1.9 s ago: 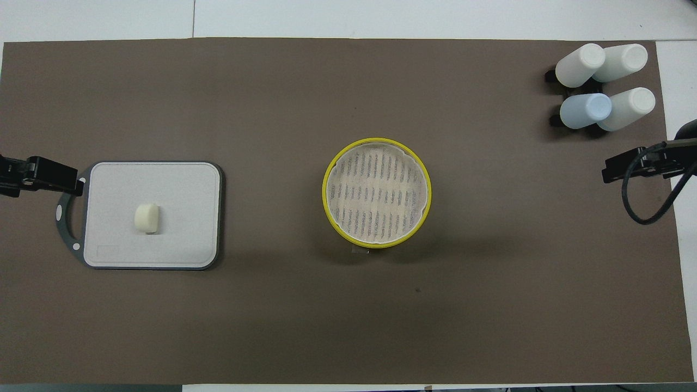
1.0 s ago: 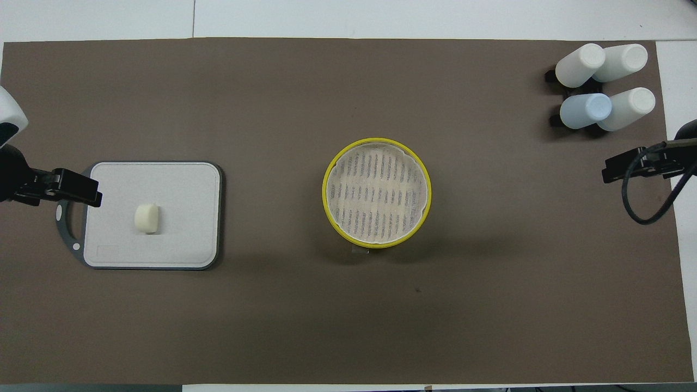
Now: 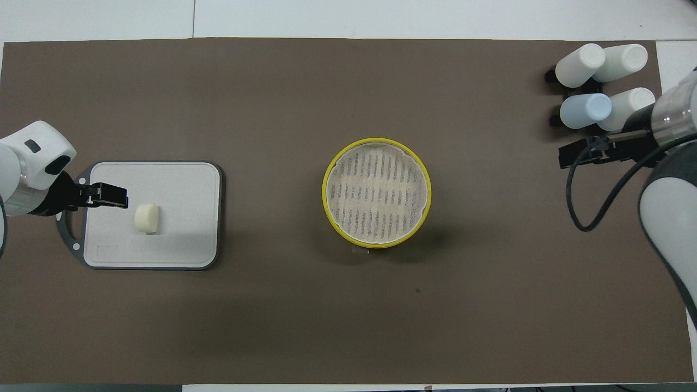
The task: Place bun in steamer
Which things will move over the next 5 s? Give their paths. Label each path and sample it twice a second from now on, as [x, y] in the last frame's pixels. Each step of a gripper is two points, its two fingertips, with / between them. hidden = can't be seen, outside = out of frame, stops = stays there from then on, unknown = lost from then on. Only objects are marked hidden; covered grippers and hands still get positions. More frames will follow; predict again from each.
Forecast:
white bun: [147, 218] [147, 218] [147, 218] [147, 218] [147, 218] [147, 218] [147, 218] [147, 218] [151, 211] [214, 177] [331, 181]
yellow-rimmed woven steamer lid: [377, 192] [377, 192] [377, 192] [377, 192] [377, 192] [377, 192] [381, 197] hidden [546, 109] [562, 107] [570, 105]
robot's left gripper: [123, 201]/[76, 204] [145, 209]/[103, 212] [157, 213]/[120, 216] [155, 212]/[120, 214] [157, 213]/[123, 215] [160, 215]/[129, 216] [160, 215]/[131, 216] [159, 216]/[135, 217] [153, 209]/[137, 210] [219, 166]/[200, 172] [338, 168]/[320, 176]
robot's right gripper: [621, 154]/[566, 161] [486, 168]/[435, 170] [401, 178]/[355, 175] [357, 185]/[316, 181] [344, 190]/[305, 189] [336, 194]/[318, 193] [329, 192]/[324, 192] [418, 131]/[413, 131] [492, 111]/[487, 111] [507, 108]/[502, 109] [515, 107]/[510, 108]

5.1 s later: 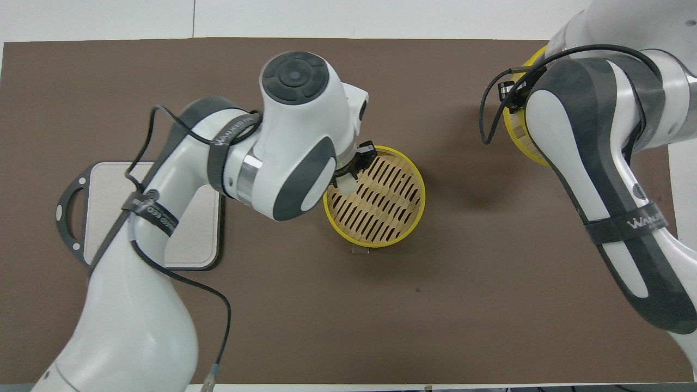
white bun: [346, 182] hidden hidden hidden [372, 199] hidden hidden hidden hidden hidden hidden
yellow-rimmed woven steamer lid: [571, 105] [579, 106] [580, 110] [576, 113] [528, 131] [430, 167] [385, 180] [378, 185] [377, 190] stops
robot's left gripper: [351, 173]/[333, 180] [378, 189]/[362, 194] [381, 195]/[363, 201] [389, 187]/[352, 201] [317, 136]/[276, 160] [205, 123]/[158, 149] [113, 153]/[58, 170] [77, 174]/[17, 187] [78, 175]/[17, 188] [81, 176]/[21, 188] [79, 182]/[18, 191]
robot's right gripper: [516, 107]/[511, 108] [526, 107]/[522, 107] [529, 112]/[524, 113] [528, 114]/[523, 114] [492, 118]/[488, 117] [362, 162]/[358, 161] [333, 168]/[329, 167] [327, 178]/[323, 177] [327, 182]/[323, 181] [327, 183]/[323, 183] [355, 172]/[320, 164]

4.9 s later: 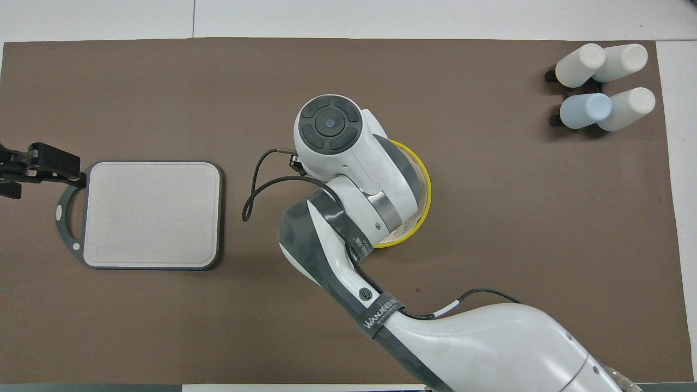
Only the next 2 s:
robot's right gripper: [345, 179]/[316, 173] [477, 129]/[424, 129] [621, 130]/[564, 135] [658, 173]/[600, 174] [662, 170]/[605, 171]

